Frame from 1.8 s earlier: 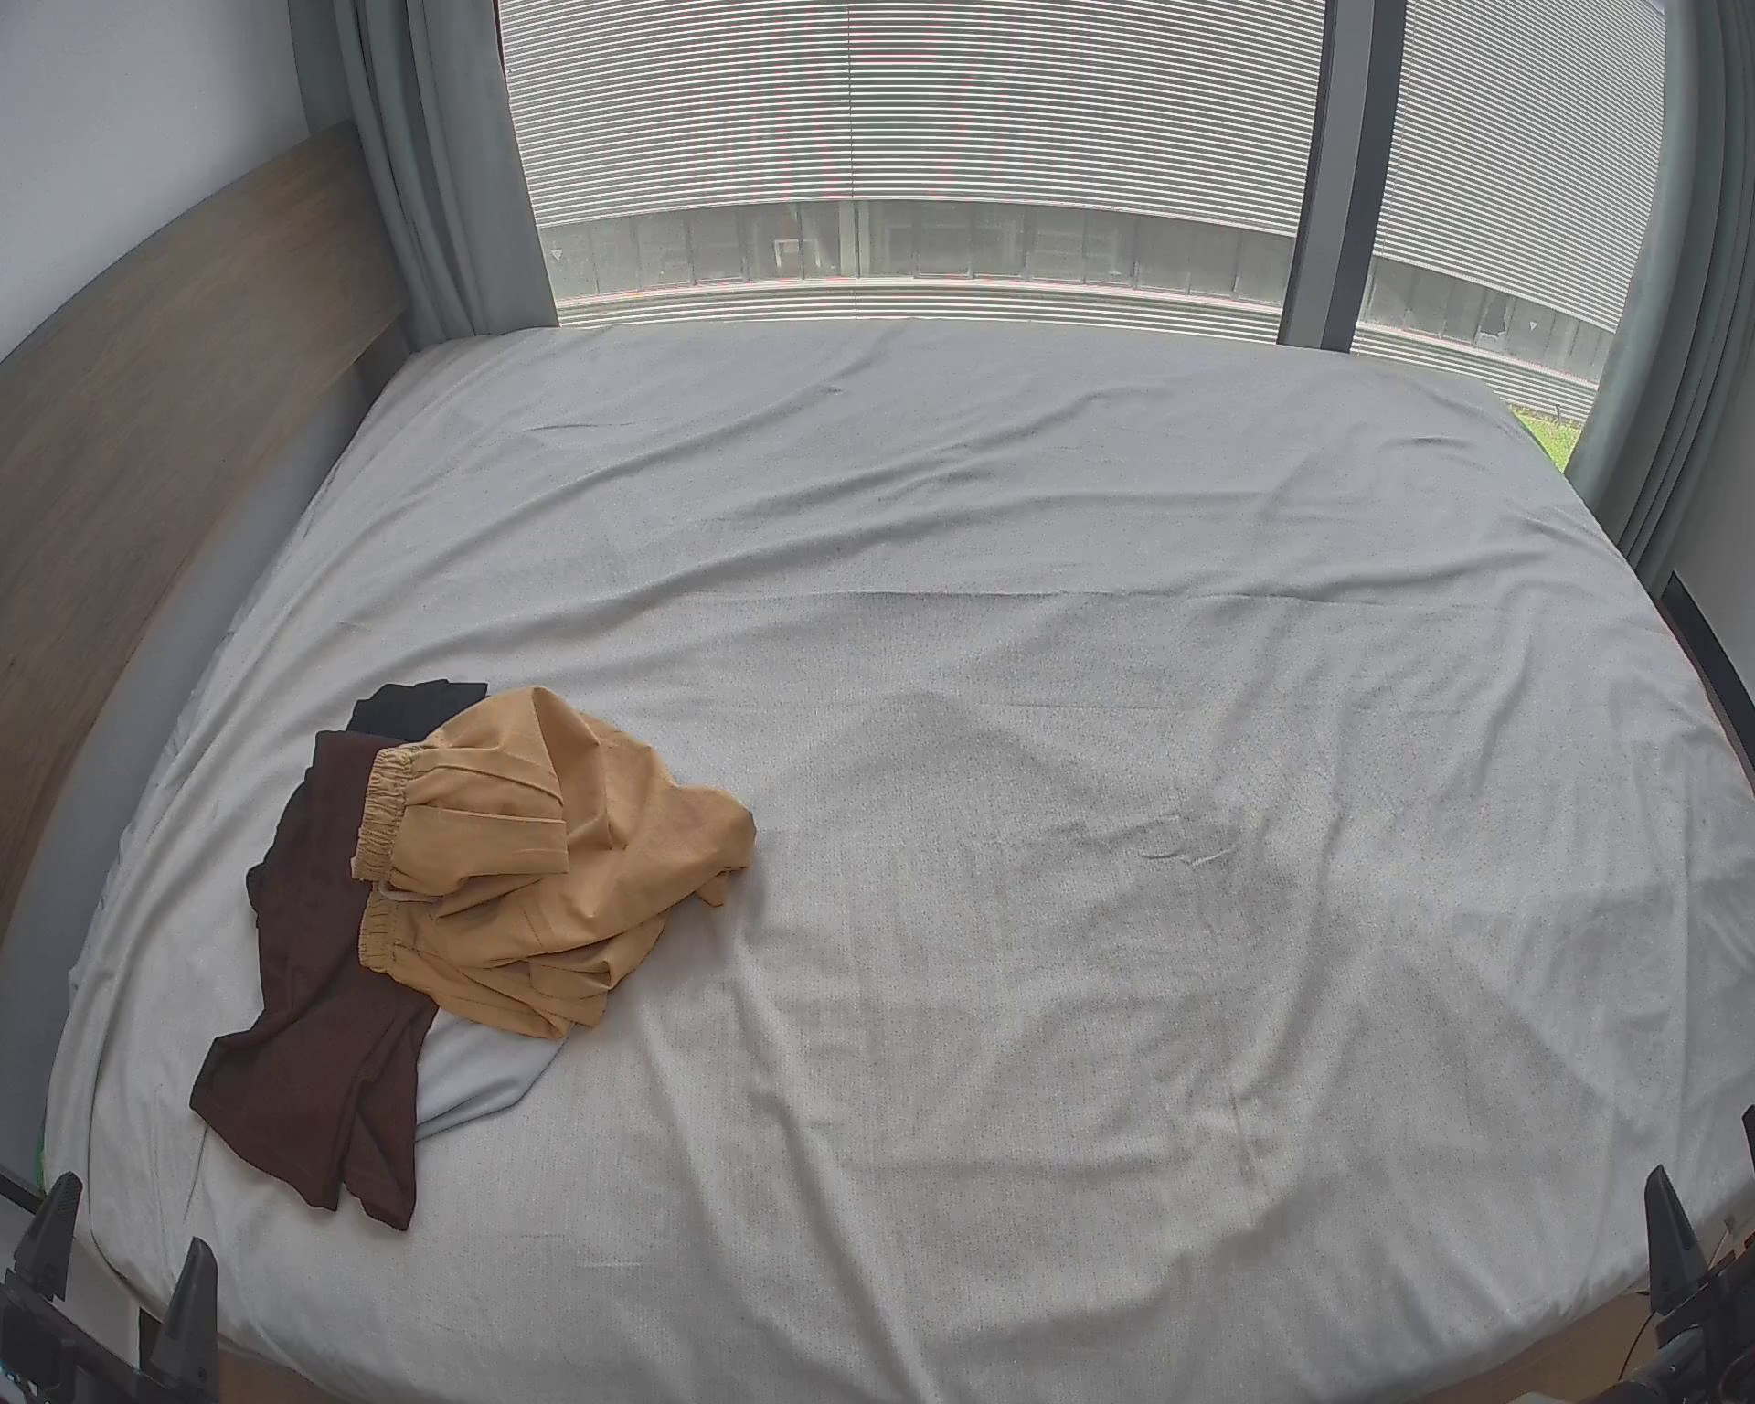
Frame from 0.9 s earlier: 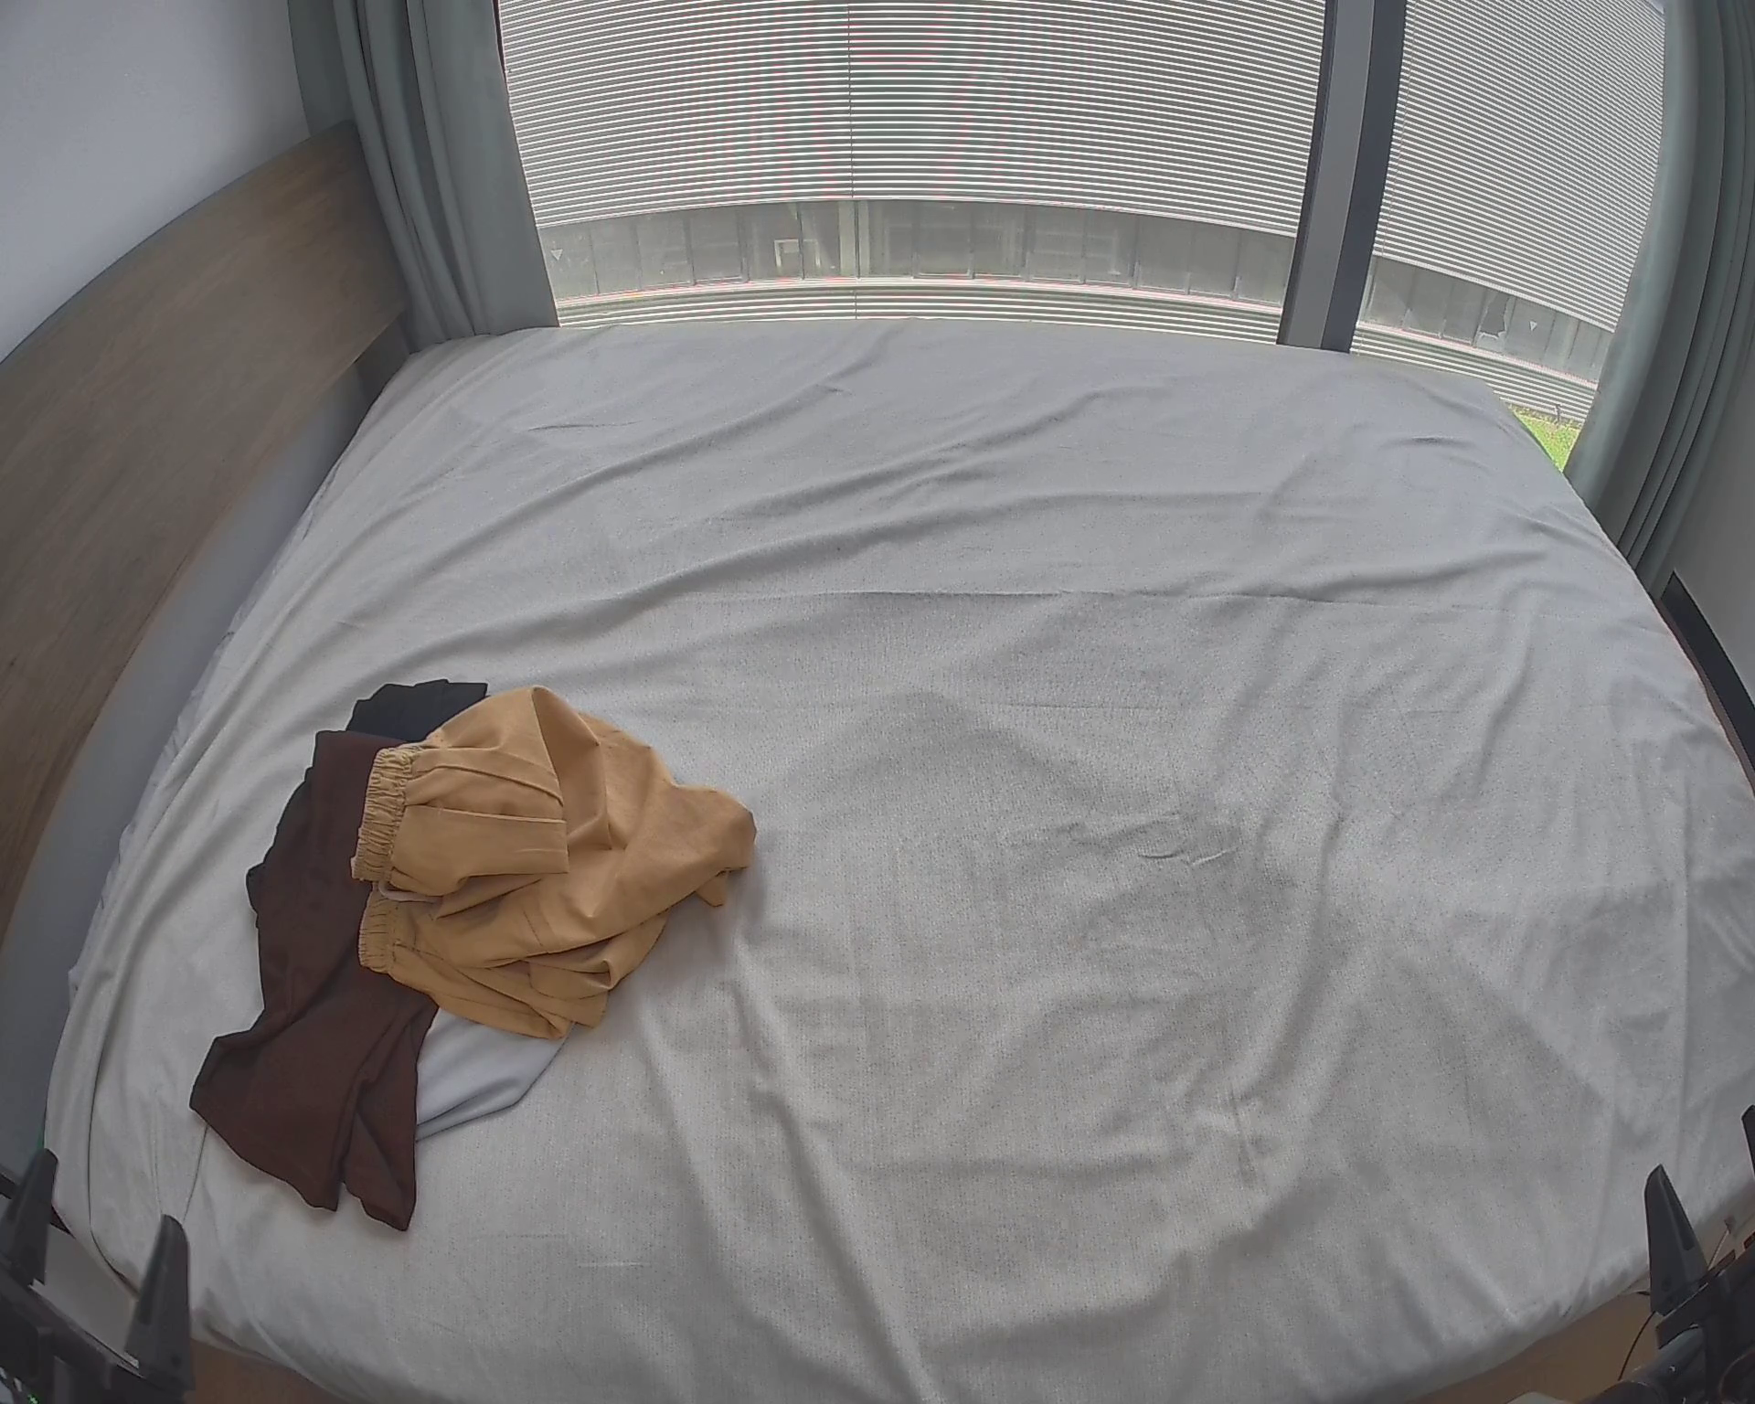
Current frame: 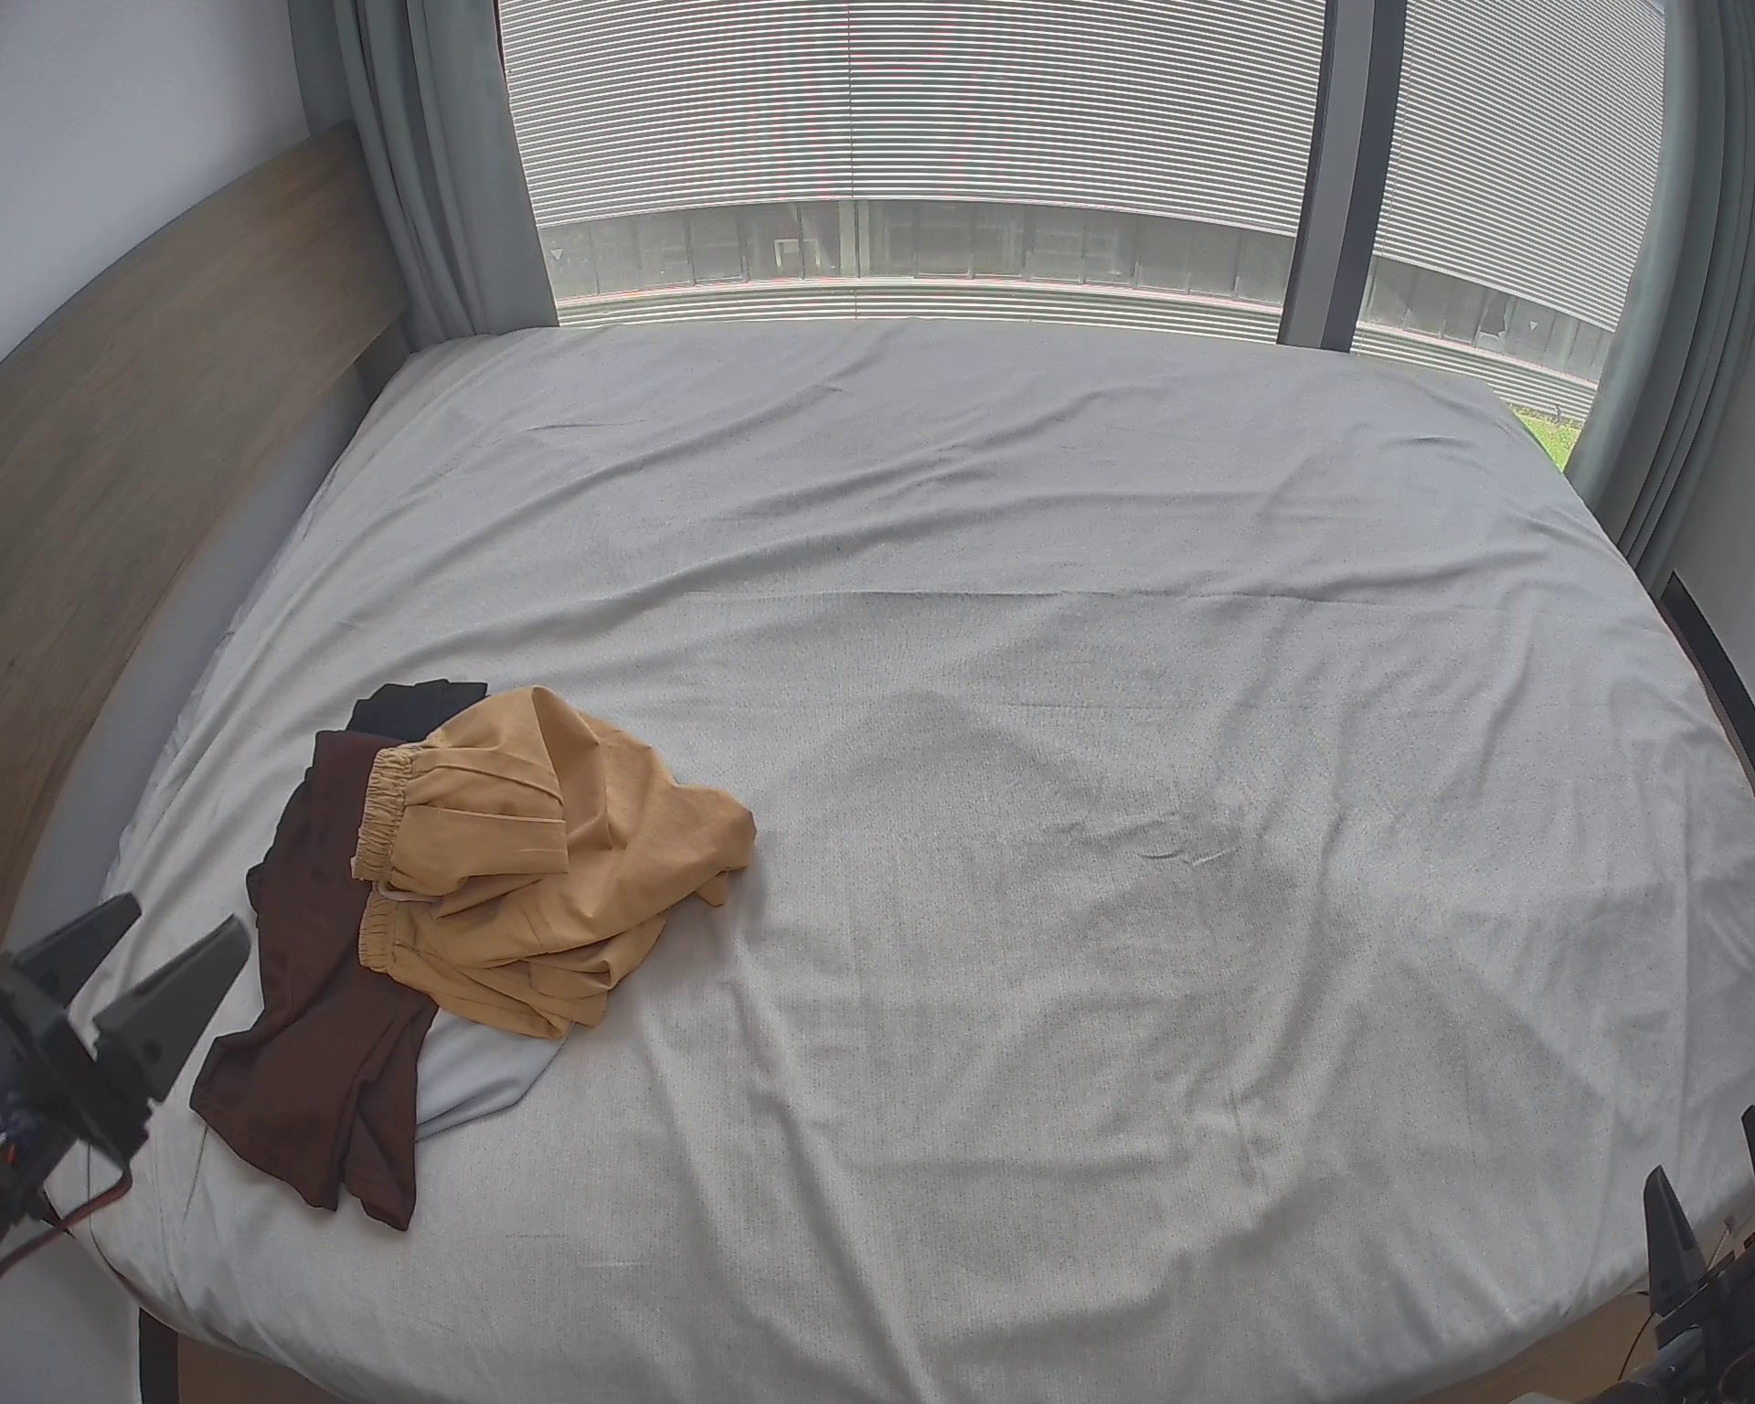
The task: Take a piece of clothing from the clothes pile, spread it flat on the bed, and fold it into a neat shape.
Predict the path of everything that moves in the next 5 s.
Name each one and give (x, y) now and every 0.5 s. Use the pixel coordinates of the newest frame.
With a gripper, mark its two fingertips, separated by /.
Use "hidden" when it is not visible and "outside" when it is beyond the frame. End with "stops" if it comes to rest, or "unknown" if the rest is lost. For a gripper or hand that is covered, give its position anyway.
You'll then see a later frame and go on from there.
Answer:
robot's left gripper: (130, 900)/(230, 930) (253, 736)/(359, 723) (285, 799)/(381, 783) (298, 777)/(391, 756) (322, 780)/(403, 758) (351, 767)/(420, 749) (377, 785)/(445, 768) (413, 795)/(483, 781) (424, 794)/(495, 785) (468, 796)/(472, 796) (510, 778)/(514, 778)

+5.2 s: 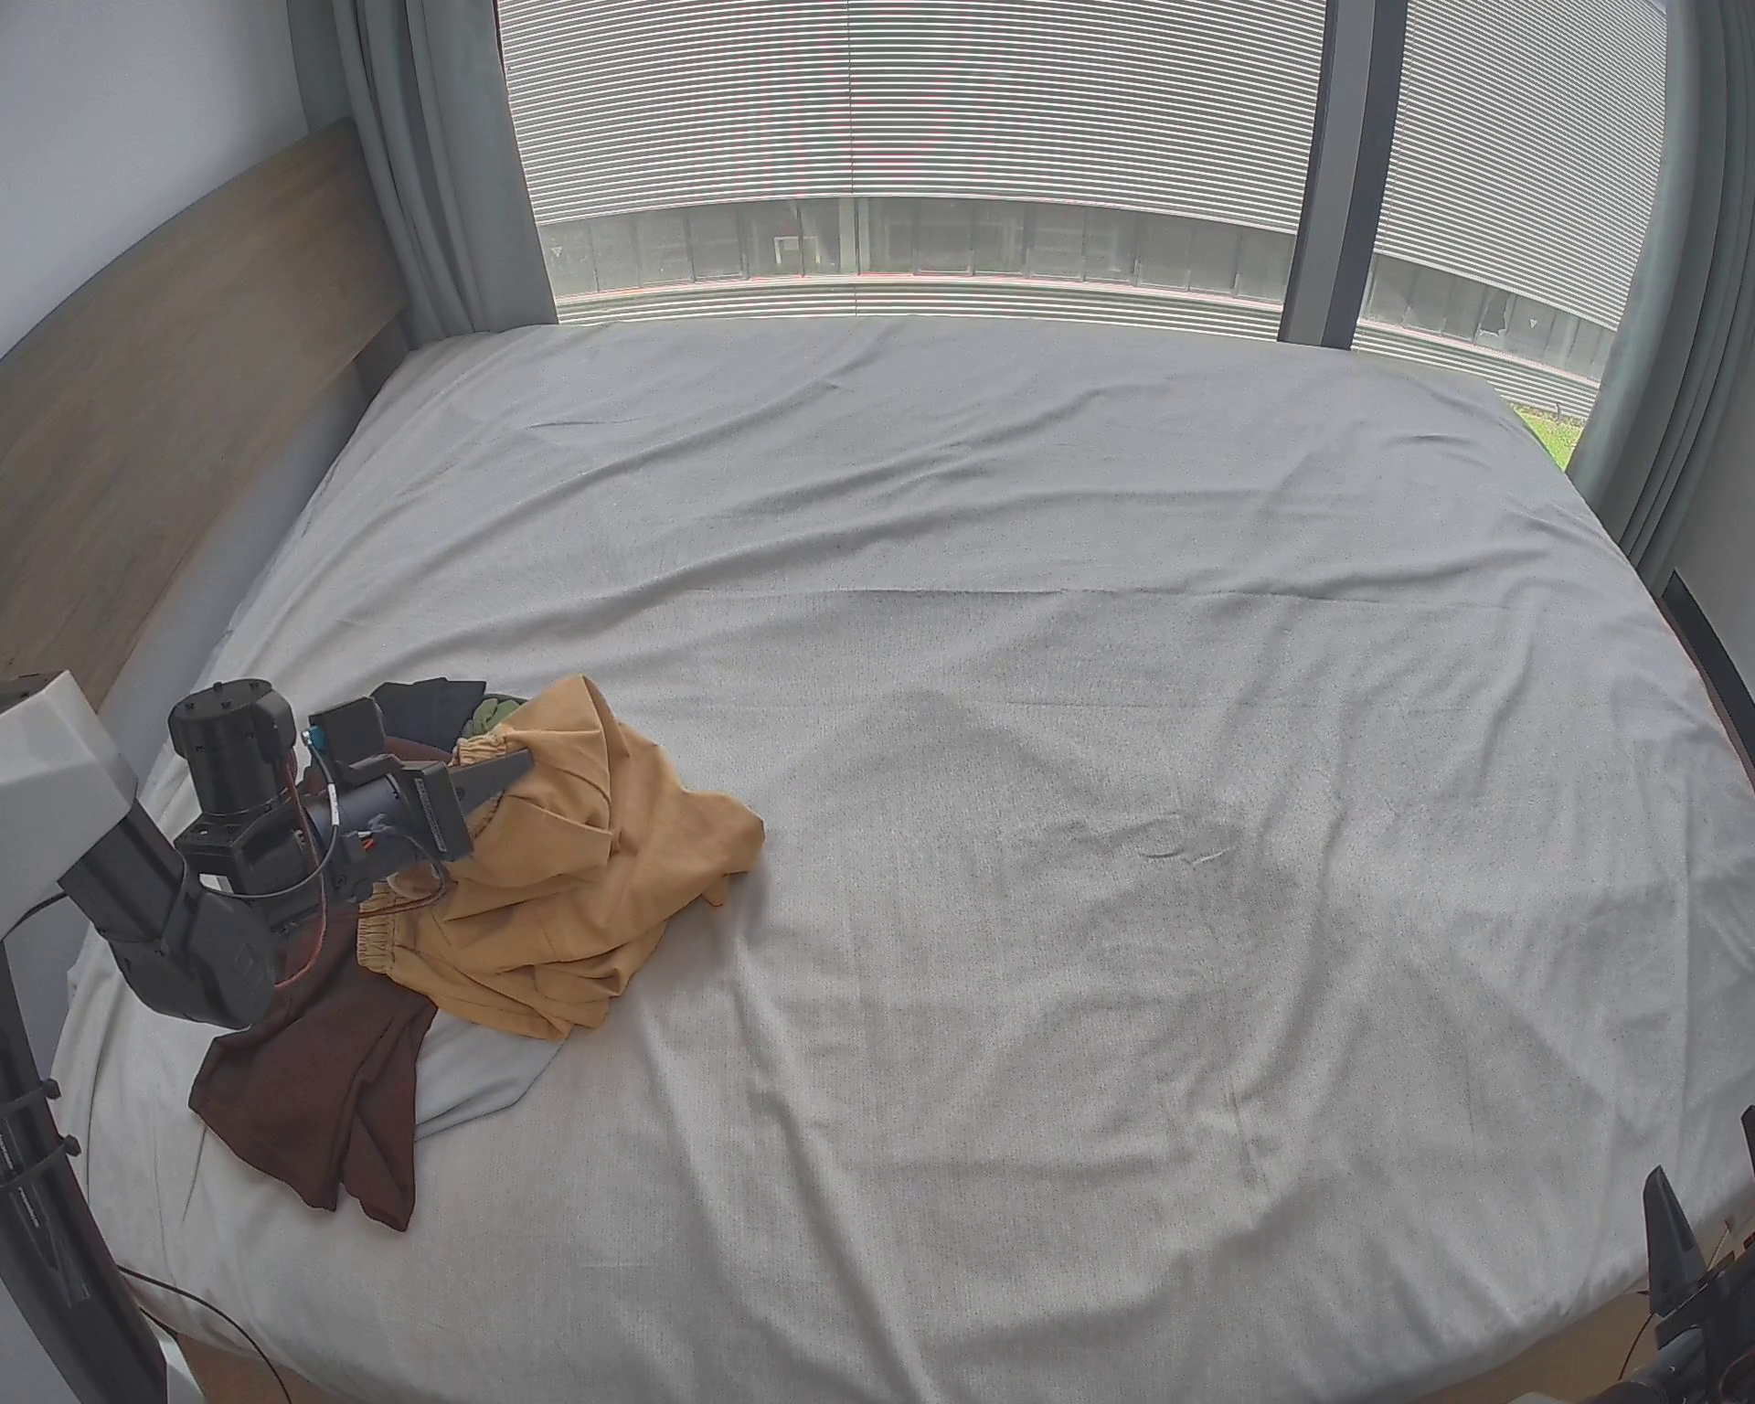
tan drawstring shorts: (559, 864) (568, 856) (584, 853) (606, 853) (663, 825) (723, 798) (807, 801) (819, 788) (853, 772) (898, 757) (918, 782)
robot's left gripper: (522, 757)/(526, 757) (547, 708)/(550, 706) (575, 690)/(578, 687) (612, 664)/(616, 661) (664, 572)/(666, 566) (740, 520)/(740, 511) (729, 425)/(725, 415) (730, 400)/(724, 388) (782, 362)/(775, 349) (885, 420)/(881, 408) (874, 307)/(867, 293)

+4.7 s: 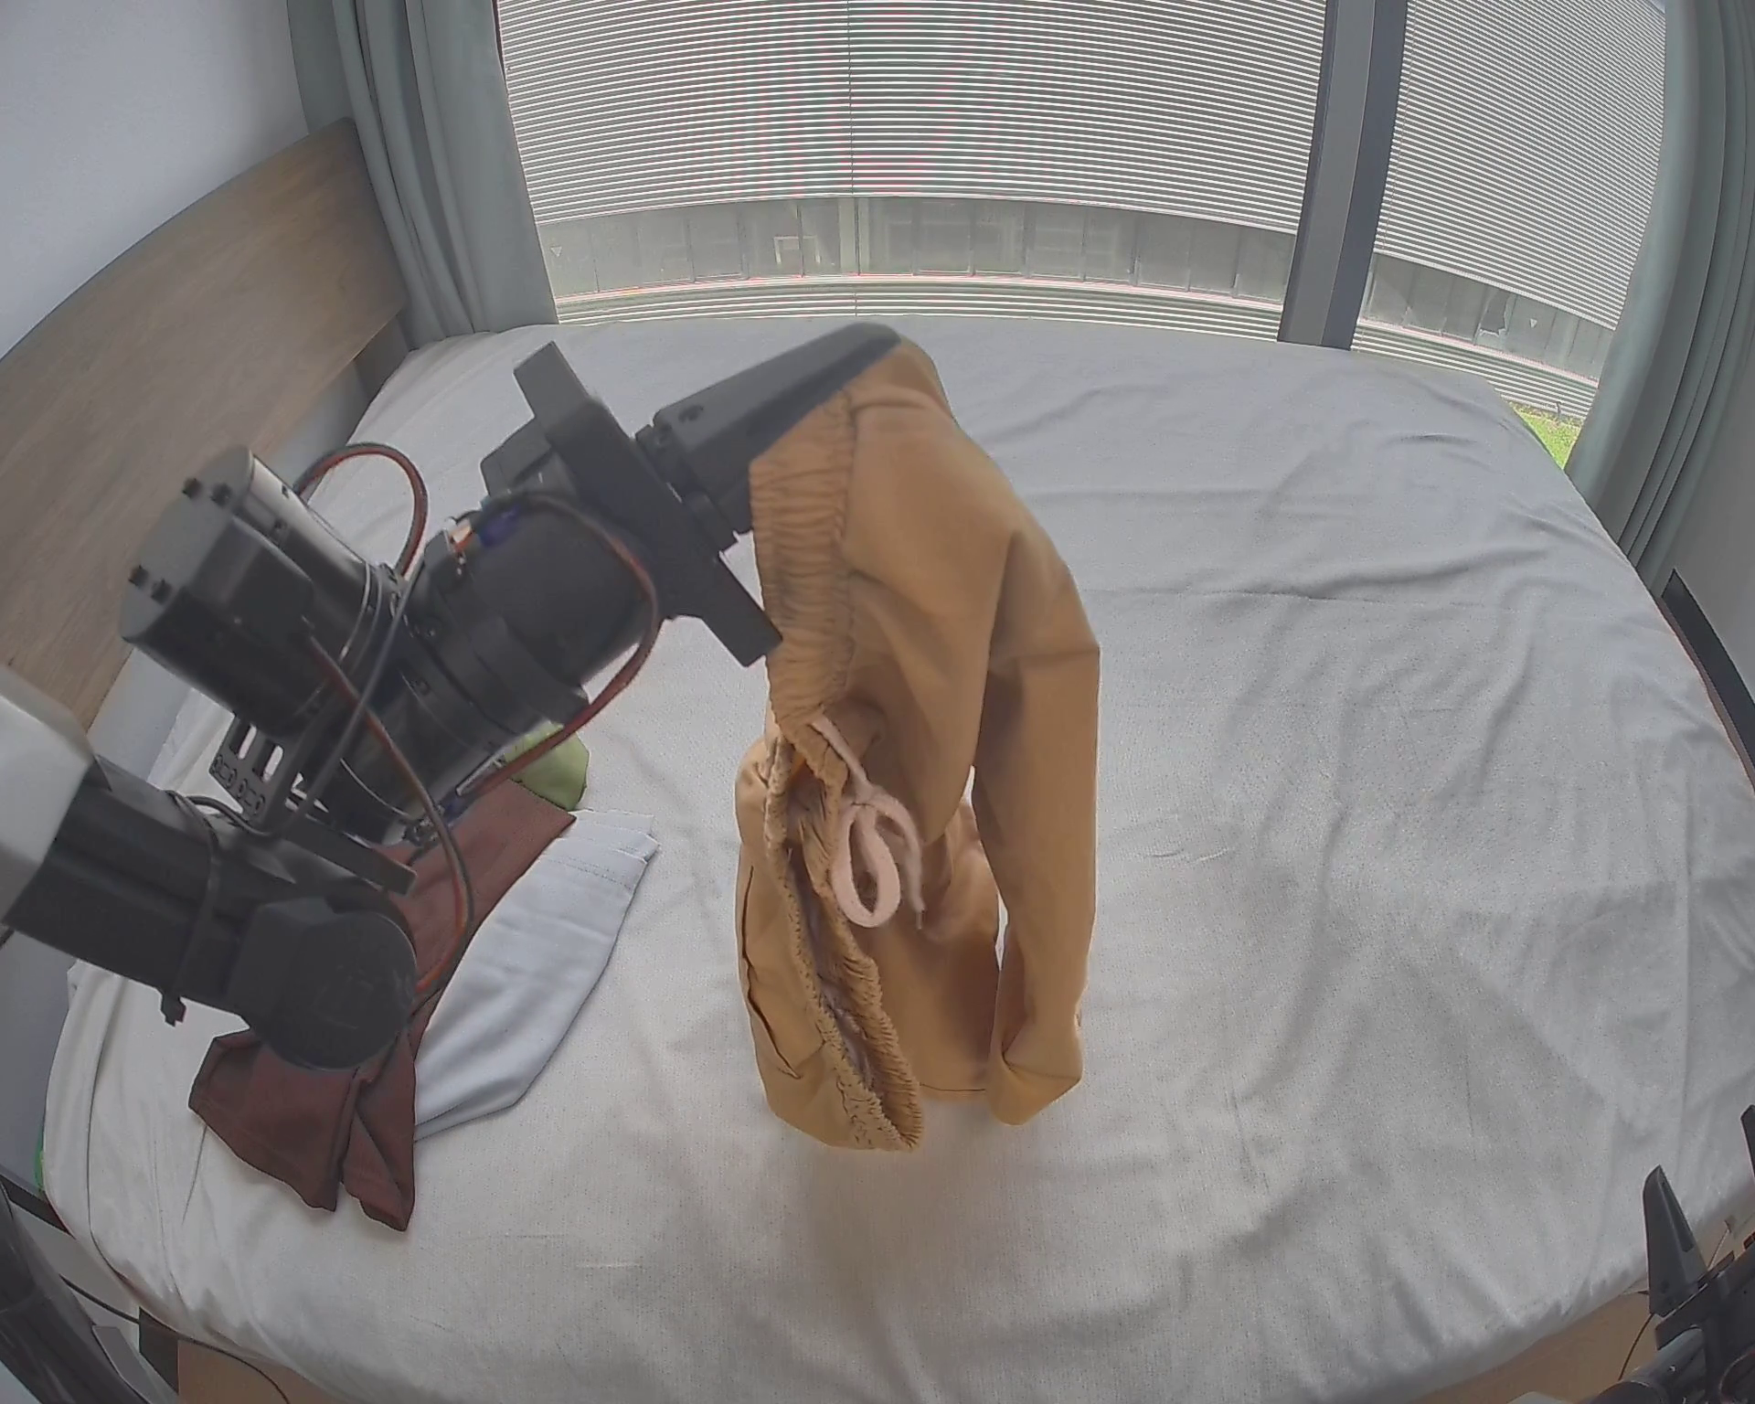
tan drawstring shorts: (916, 751) (919, 803) (917, 830) (905, 819) (894, 809) (896, 812) (888, 814) (867, 809) (853, 805) stops
robot's left gripper: (887, 341)/(881, 328) (915, 446)/(912, 434) (918, 481)/(915, 470) (900, 464)/(897, 453) (842, 433)/(838, 422) (842, 443)/(839, 433) (816, 438)/(814, 428) (760, 427)/(757, 418) (734, 415)/(731, 405) (731, 429)/(728, 420) (733, 437)/(731, 428)
robot's right gripper: (1662, 1163)/(1751, 1106) (1662, 1163)/(1751, 1106) (1662, 1163)/(1751, 1106) (1663, 1161)/(1751, 1106) (1663, 1162)/(1751, 1105) (1734, 1100)/outside (1747, 898)/outside (1415, 838)/(1484, 875) (1204, 874)/(1288, 930) (1103, 900)/(1183, 972) (1031, 923)/(1109, 1001)

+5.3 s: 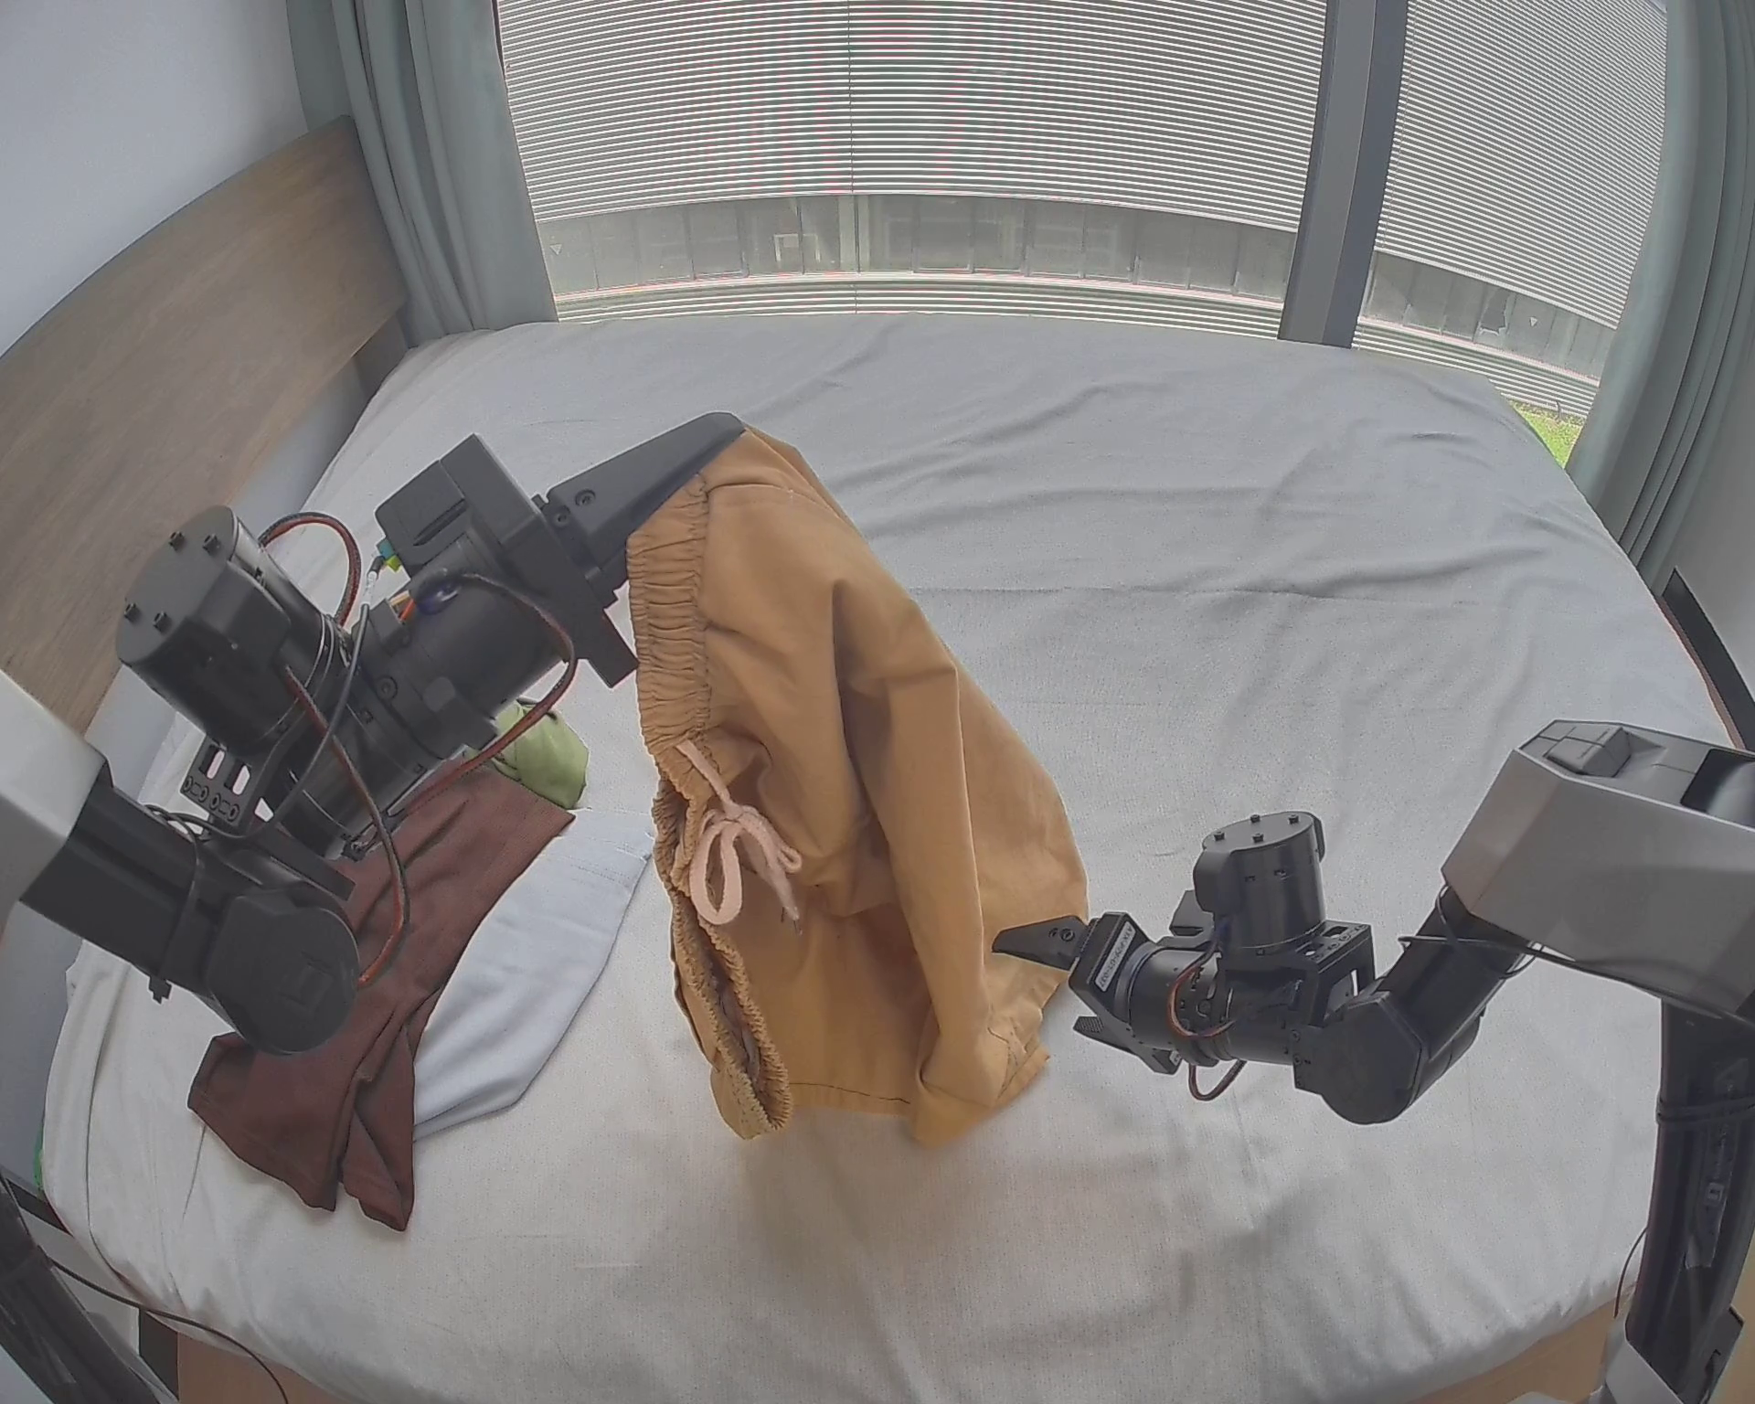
tan drawstring shorts: (845, 809) (842, 807) (835, 806) (834, 806) (834, 815) (841, 845) (851, 879) (845, 905) stops
robot's left gripper: (730, 431)/(727, 422) (732, 428)/(729, 420) (726, 428)/(724, 419) (727, 431)/(724, 422) (721, 439)/(718, 430) (707, 528)/(706, 521) (703, 620)/(703, 615) (722, 694)/(723, 689) stops
robot's right gripper: (1002, 936)/(1081, 1012) (950, 953)/(1032, 1030) (908, 955)/(990, 1040) (936, 984)/(967, 1019) (1001, 970)/(1005, 976) (1121, 883)/(1124, 889) (1213, 825)/(1215, 832) (1196, 863)/(1199, 867) (1130, 845)/(1179, 915) (1082, 873)/(1135, 939) (1057, 890)/(1114, 949)

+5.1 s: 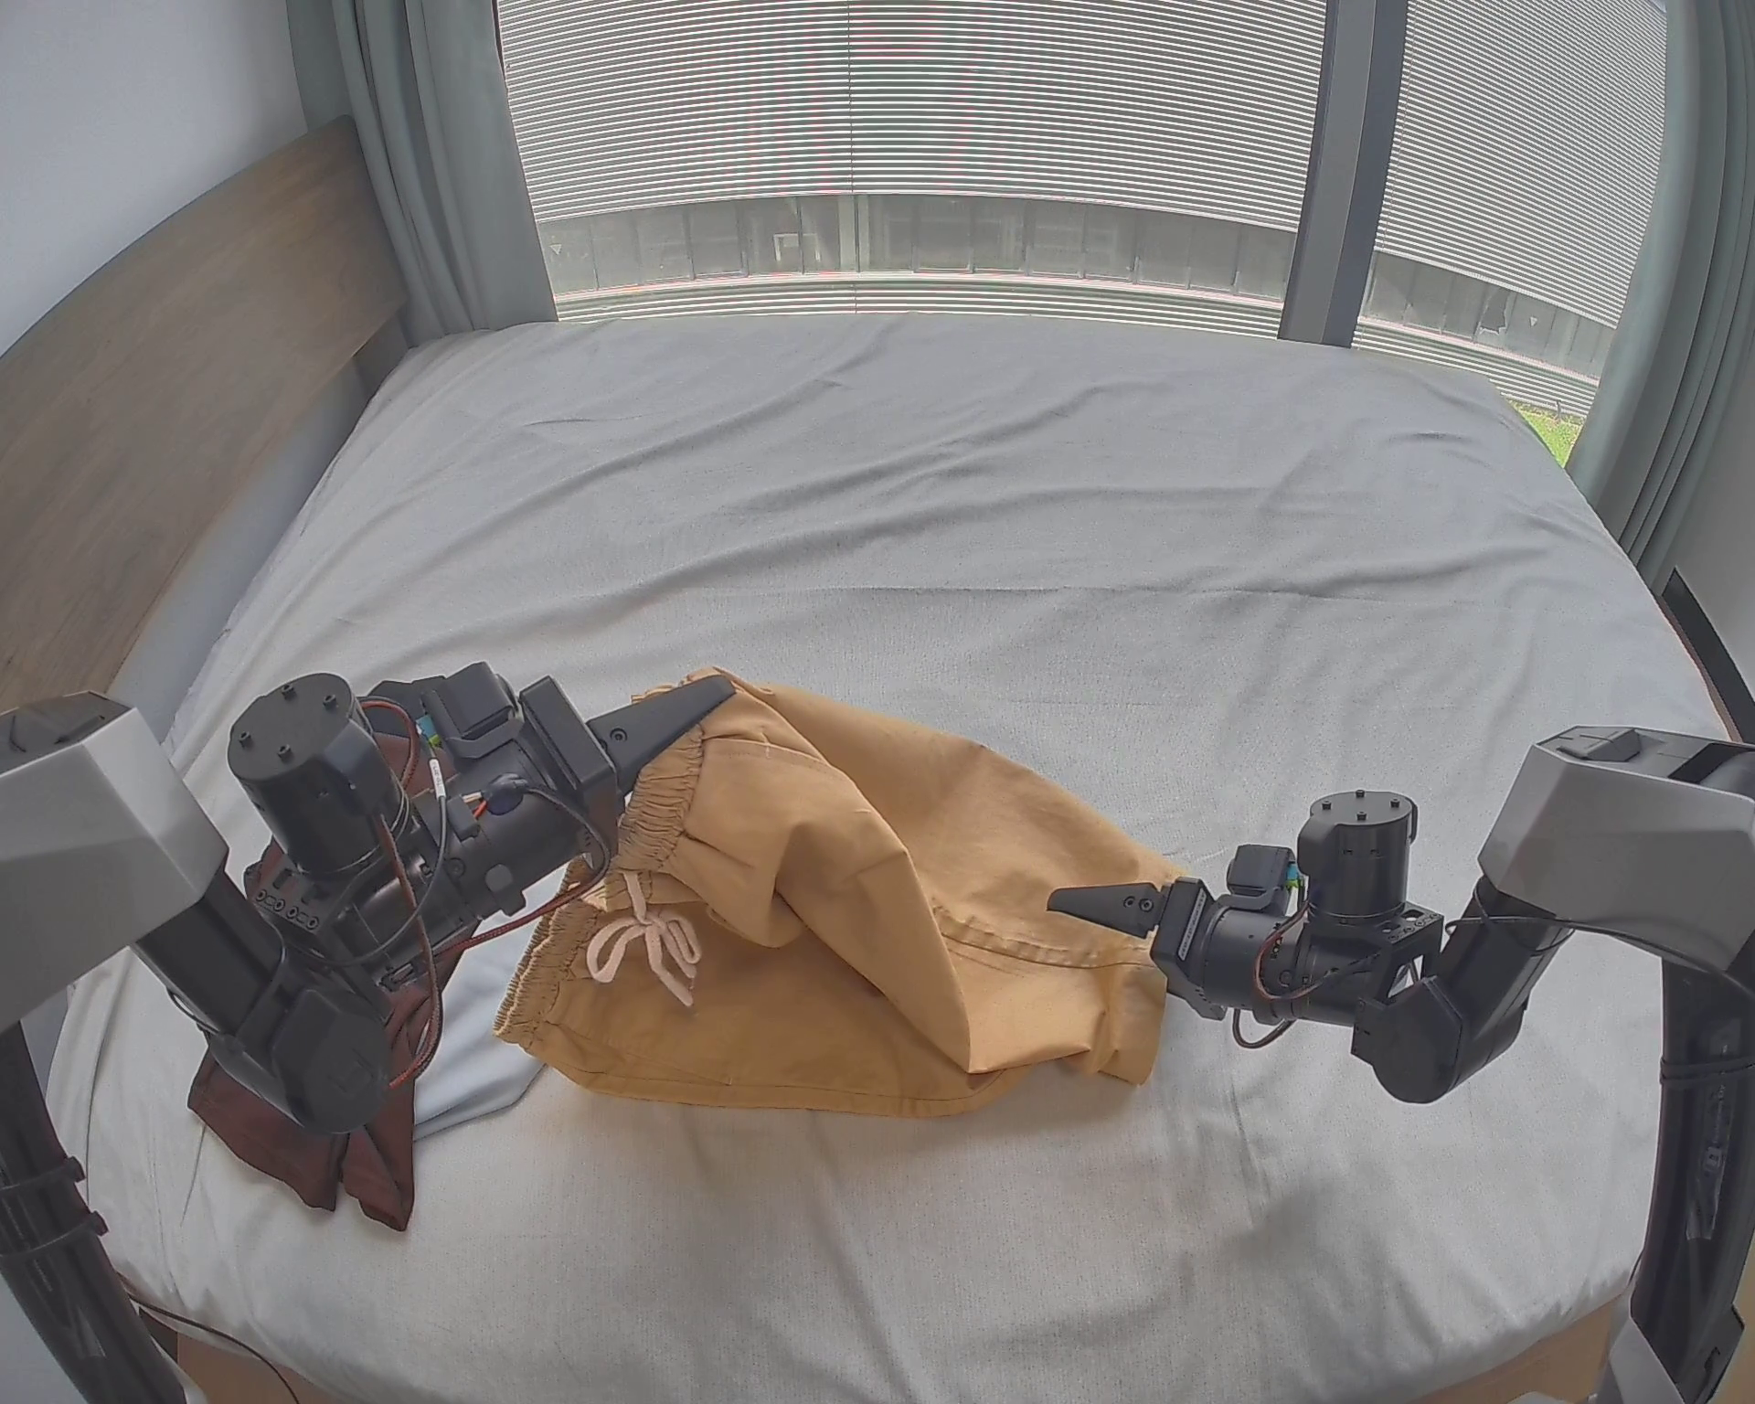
tan drawstring shorts: (834, 910) (835, 909) (836, 908) (872, 877) (897, 875) (920, 870) (931, 854) (935, 843) (938, 833) (943, 821) (957, 800)
robot's left gripper: (721, 689)/(722, 684) (721, 688)/(722, 682) (722, 684)/(723, 678) (707, 640)/(708, 634) (723, 702)/(724, 698) (734, 702)/(735, 698) (722, 673)/(723, 669) (707, 648)/(707, 644) (691, 636)/(692, 632) (682, 630)/(683, 626) (662, 615)/(663, 610)
robot's right gripper: (1056, 895)/(1114, 953) (1049, 914)/(1099, 958) (1099, 920)/(1101, 922) (1205, 811)/(1207, 813) (1238, 755)/(1240, 758) (1272, 706)/(1274, 710) (1323, 661)/(1324, 665) (1362, 628)/(1363, 632) (1382, 616)/(1383, 619) (1394, 609)/(1394, 612) (1424, 590)/(1424, 594)

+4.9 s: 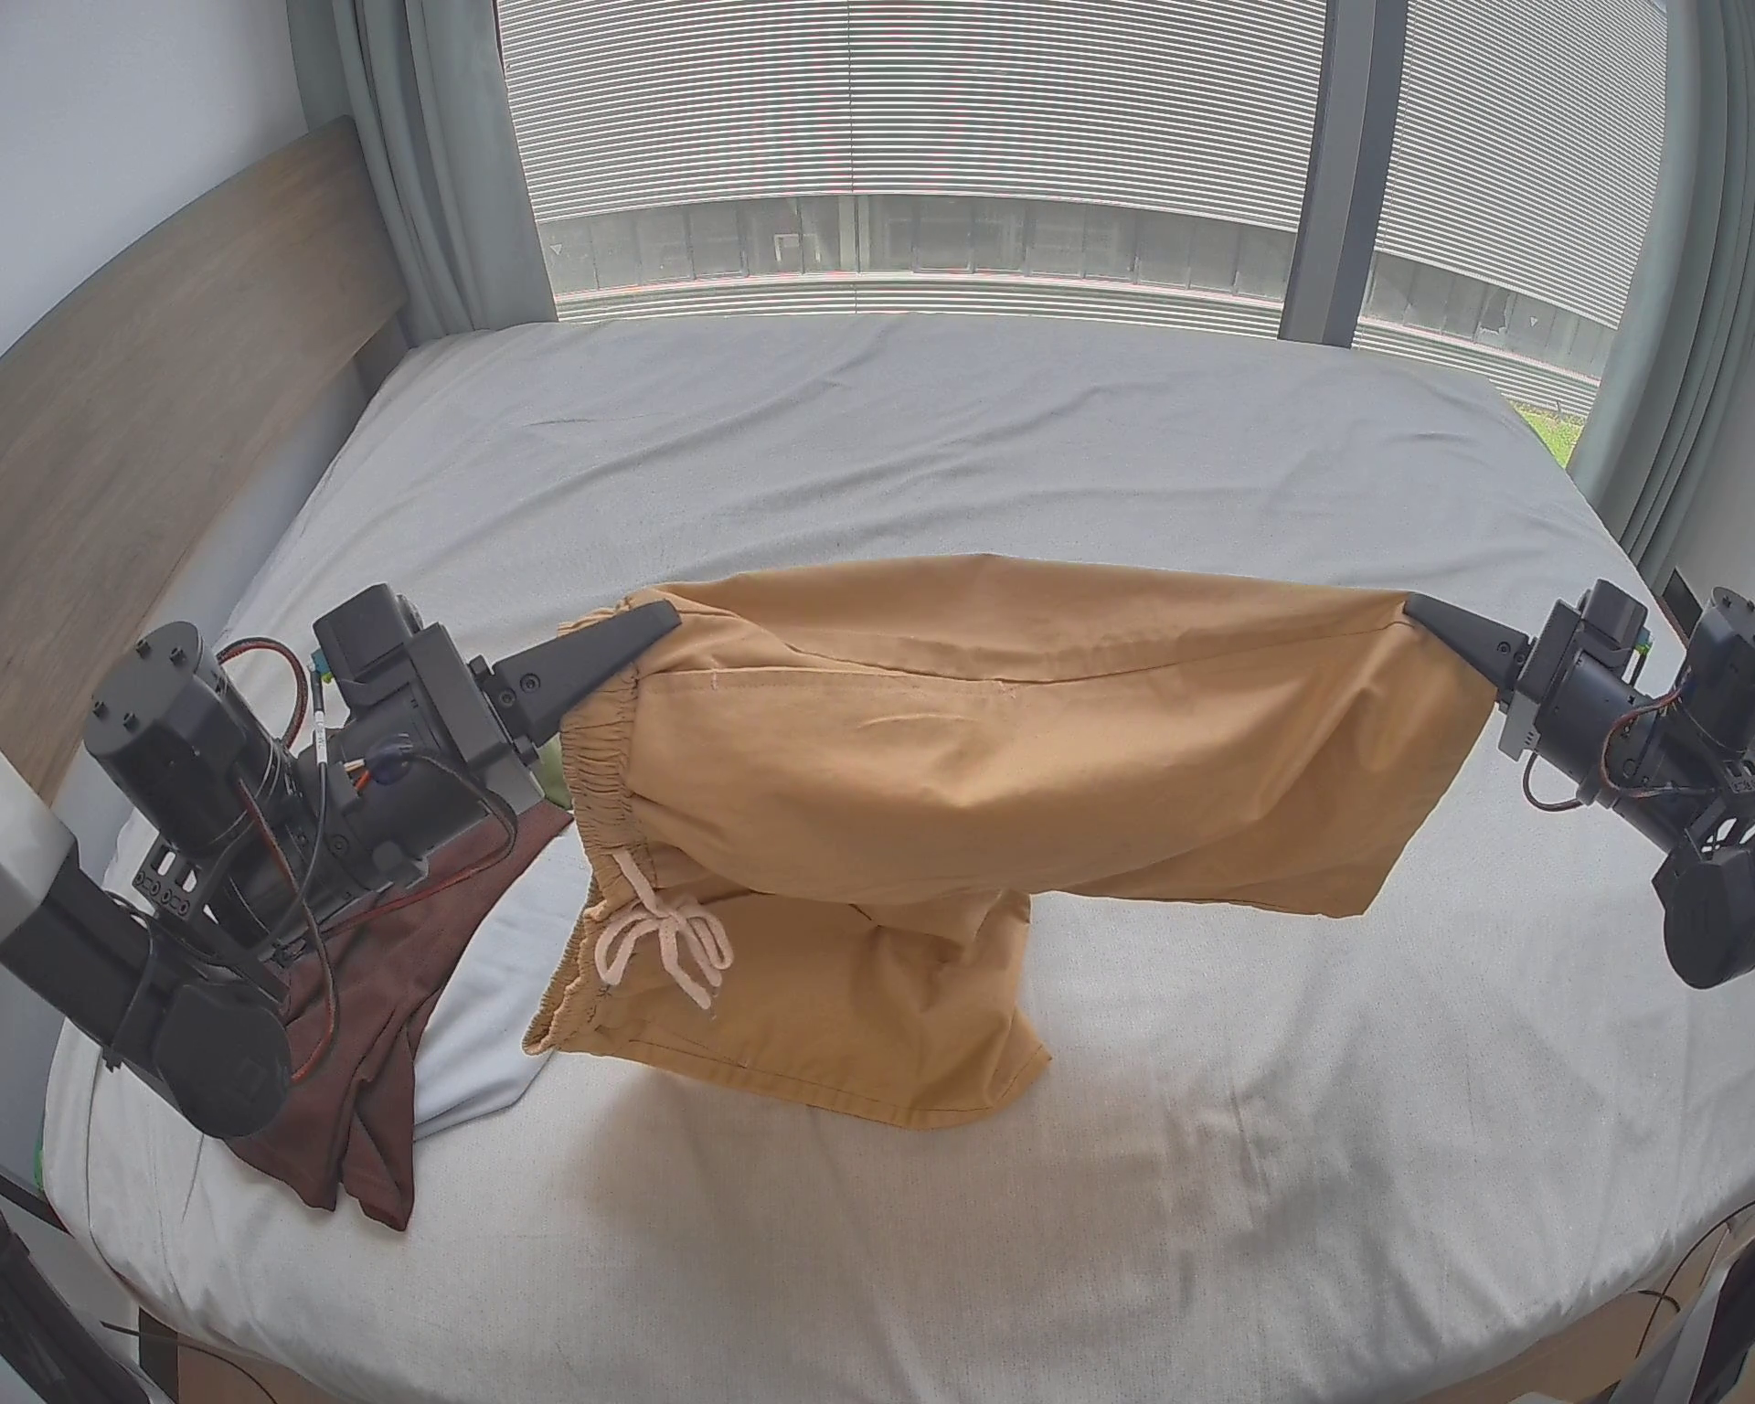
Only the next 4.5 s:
tan drawstring shorts: (952, 804) (976, 787) (995, 789) (1003, 794) (994, 804) (985, 814) (975, 817) (969, 795) (958, 793) (947, 793)
robot's left gripper: (663, 616)/(664, 611) (661, 623)/(661, 619) (670, 671)/(672, 667) (658, 710)/(660, 706) (620, 718)/(621, 715) (630, 706)/(633, 702) (641, 675)/(644, 672) (644, 625)/(647, 622) (650, 609)/(653, 606) (658, 594)/(660, 591)
robot's right gripper: (1414, 598)/(1415, 602) (1453, 560)/(1453, 564) (1461, 543)/(1461, 547) (1466, 514)/(1465, 518) (1422, 571)/(1422, 575) (1386, 592)/(1387, 595) (1352, 619)/(1353, 622) (1319, 588)/(1320, 590) (1299, 592)/(1300, 595) (1279, 589)/(1281, 591)

